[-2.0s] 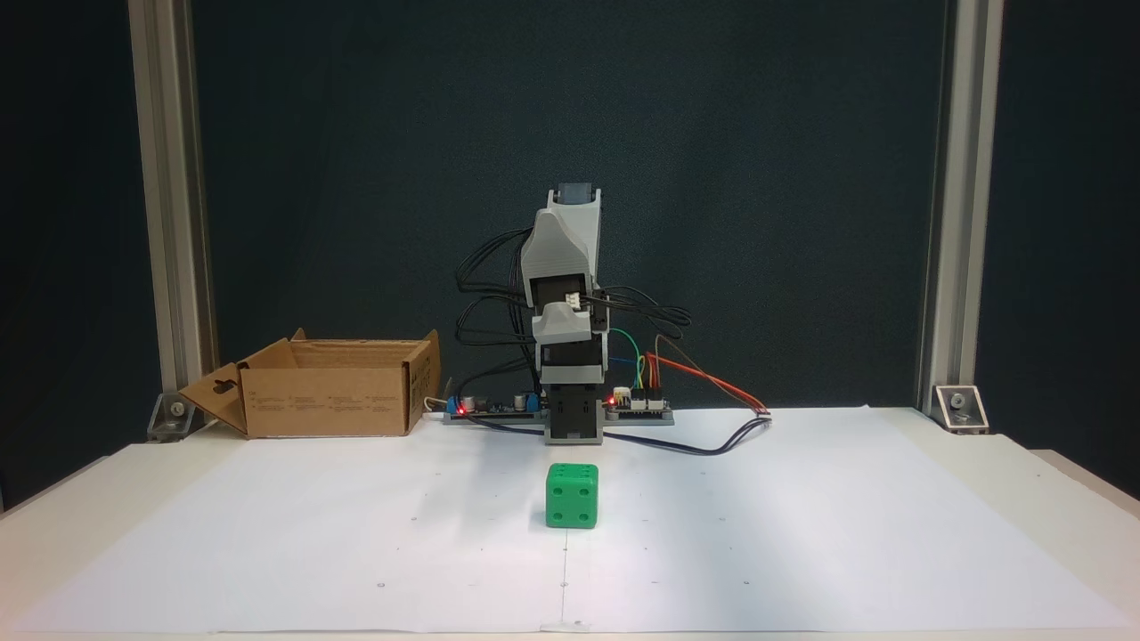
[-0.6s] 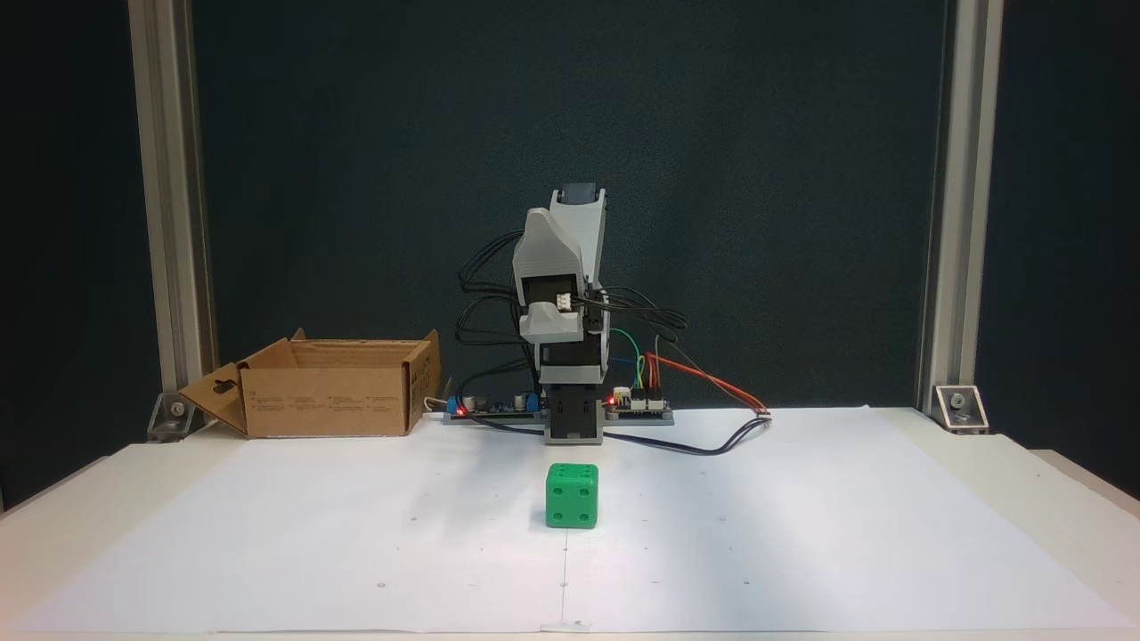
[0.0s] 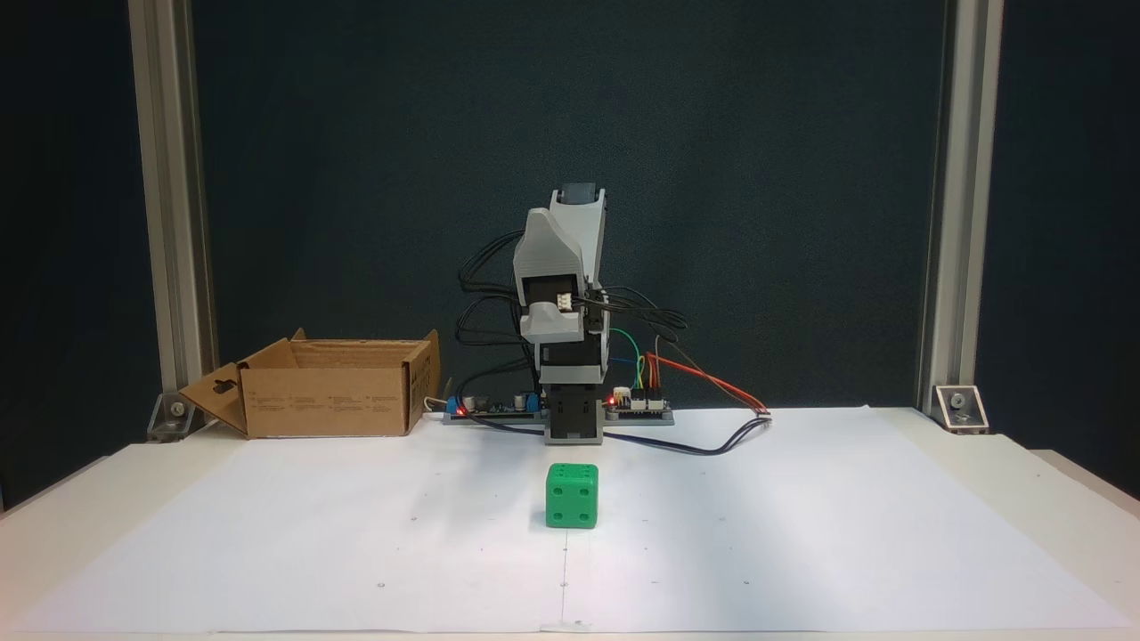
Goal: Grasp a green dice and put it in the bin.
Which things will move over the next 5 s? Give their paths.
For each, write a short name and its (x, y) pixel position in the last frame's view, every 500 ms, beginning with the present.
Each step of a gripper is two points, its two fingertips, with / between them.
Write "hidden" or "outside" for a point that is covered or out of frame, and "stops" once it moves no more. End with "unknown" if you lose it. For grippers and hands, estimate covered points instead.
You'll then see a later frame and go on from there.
gripper: (554, 192)/(554, 255) (547, 243)/(551, 321) (550, 181)/(556, 267) (556, 372)/(564, 397) (578, 398)/(581, 410) (586, 424)/(587, 431) (591, 453)/(590, 457) (588, 484)/(588, 483) (587, 531)/(587, 519) (586, 548)/(587, 533) (573, 553)/(577, 539)

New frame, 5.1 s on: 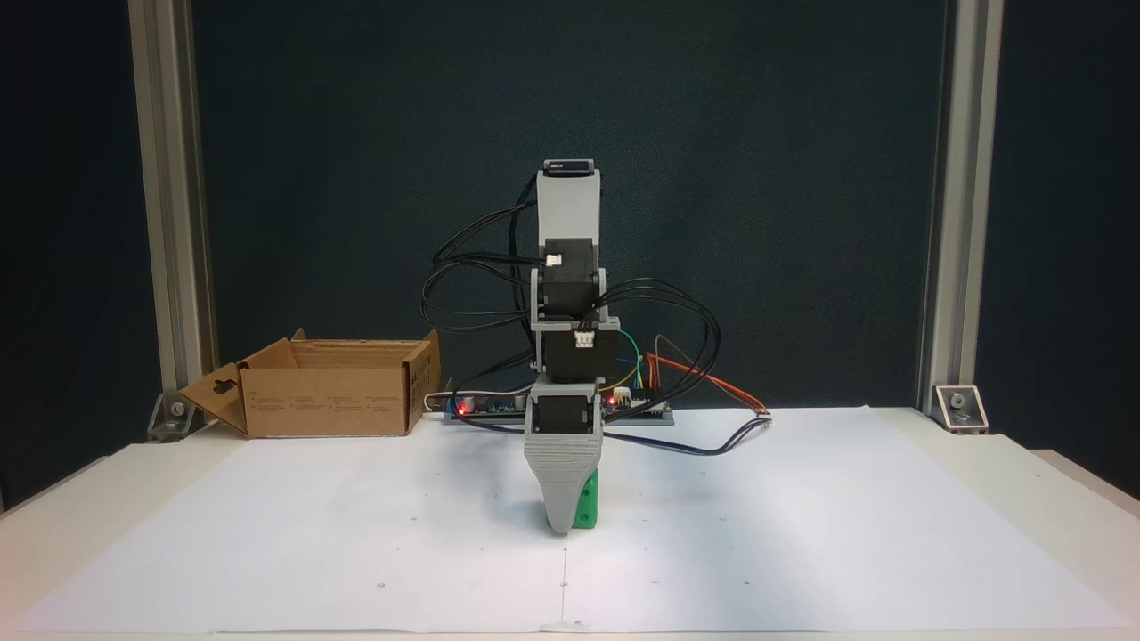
green dice: (572, 497) (563, 411) (501, 299) (308, 294) hidden hidden hidden hidden hidden hidden hidden
gripper: (572, 554)/(576, 542) (552, 477)/(558, 478) (481, 287)/(494, 313) (240, 253)/(259, 277) (309, 317)/(331, 330) (289, 330)/(326, 349) (211, 213)/(251, 272) (472, 153)/(484, 237) (559, 81)/(558, 168) (576, 137)/(576, 217) (570, 199)/(568, 270)

